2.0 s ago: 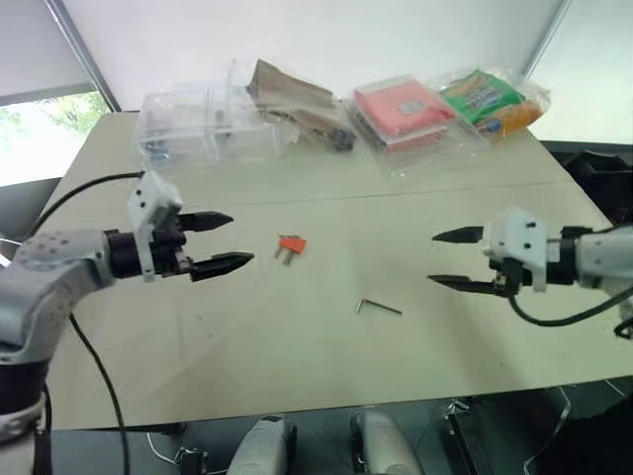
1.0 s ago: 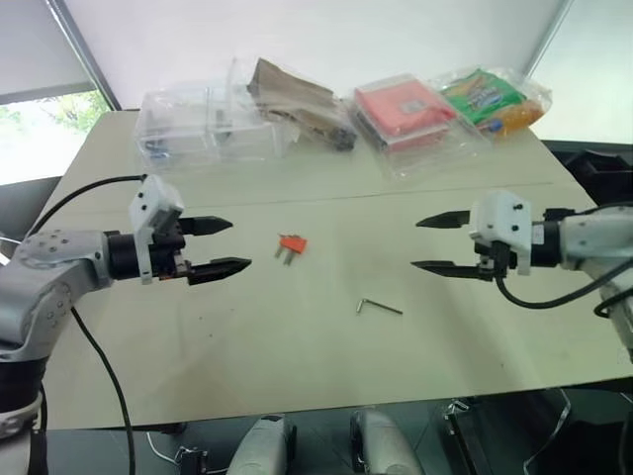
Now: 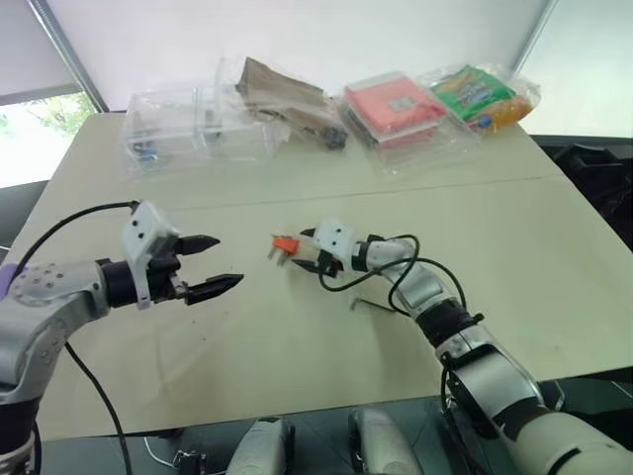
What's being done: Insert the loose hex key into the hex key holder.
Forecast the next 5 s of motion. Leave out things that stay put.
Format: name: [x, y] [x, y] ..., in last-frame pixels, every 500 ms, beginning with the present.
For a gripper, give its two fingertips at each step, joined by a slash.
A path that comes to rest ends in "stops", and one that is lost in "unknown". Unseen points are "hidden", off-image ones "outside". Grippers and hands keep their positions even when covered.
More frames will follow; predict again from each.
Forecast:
orange hex key holder: [284, 246] [280, 247] [278, 248] [276, 249] [305, 205] [293, 203] [293, 205] [299, 203] [300, 200] [290, 205] [292, 201]
left gripper: [221, 240]/[244, 275] [218, 242]/[244, 276] [219, 245]/[244, 279] [214, 246]/[242, 282] [243, 192]/[270, 226] [300, 172]/[316, 207] [310, 180]/[318, 208] [318, 193]/[325, 203] [318, 191]/[324, 200] [308, 197]/[314, 205] [310, 193]/[315, 200]
right gripper: [299, 233]/[290, 259] [292, 234]/[283, 260] [290, 234]/[282, 257] [287, 240]/[280, 256] [315, 194]/[314, 212] [305, 191]/[310, 212] [304, 197]/[308, 215] [309, 191]/[313, 211] [315, 164]/[312, 215] [388, 227]/[378, 271] [377, 274]/[365, 313]

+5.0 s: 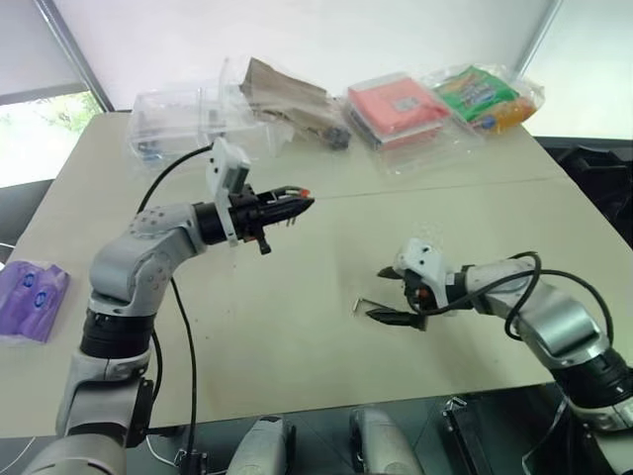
orange hex key holder: [292, 201] [291, 196] [294, 199] [304, 191] [309, 183] [311, 179] [312, 176] [315, 173] [314, 172] [316, 172] [314, 165]
silver L-shaped hex key: [374, 305] [374, 305] [366, 237] [347, 98] [319, 131] [316, 134] [320, 128] [318, 125] [319, 126] [320, 126] [323, 120]
left gripper: [310, 193]/[315, 200] [308, 186]/[315, 194] [311, 189]/[316, 196] [319, 179]/[326, 186] [324, 171]/[331, 177] [326, 167]/[333, 173] [327, 164]/[335, 169] [329, 161]/[337, 166] [327, 160]/[334, 165] [330, 159]/[338, 164] [327, 151]/[334, 154]
right gripper: [377, 274]/[365, 313] [370, 286]/[363, 306] [365, 226]/[362, 230] [351, 81]/[346, 86] [321, 113]/[316, 118] [317, 116]/[312, 121] [322, 110]/[317, 115] [319, 106]/[315, 111] [320, 107]/[315, 112] [321, 108]/[316, 113] [327, 103]/[322, 108]

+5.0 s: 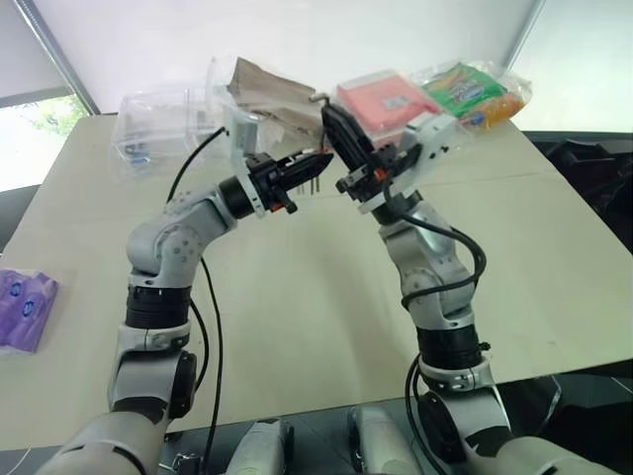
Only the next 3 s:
orange hex key holder: [314, 165] [312, 170] [317, 171] [344, 214] [367, 256] stops
silver L-shaped hex key: [323, 120] [321, 139] [326, 166] [353, 216] [376, 258] [374, 258] [380, 258]
left gripper: [327, 151]/[334, 154] [326, 158]/[332, 162] [333, 159]/[339, 162] [359, 201]/[366, 205] [378, 243]/[389, 241] [346, 236]/[367, 240] [313, 223]/[336, 246]
right gripper: [327, 103]/[322, 108] [324, 119]/[319, 124] [359, 180]/[337, 193] [445, 206]/[415, 220] [478, 207]/[444, 220] [463, 215]/[432, 232] [447, 227]/[421, 249]

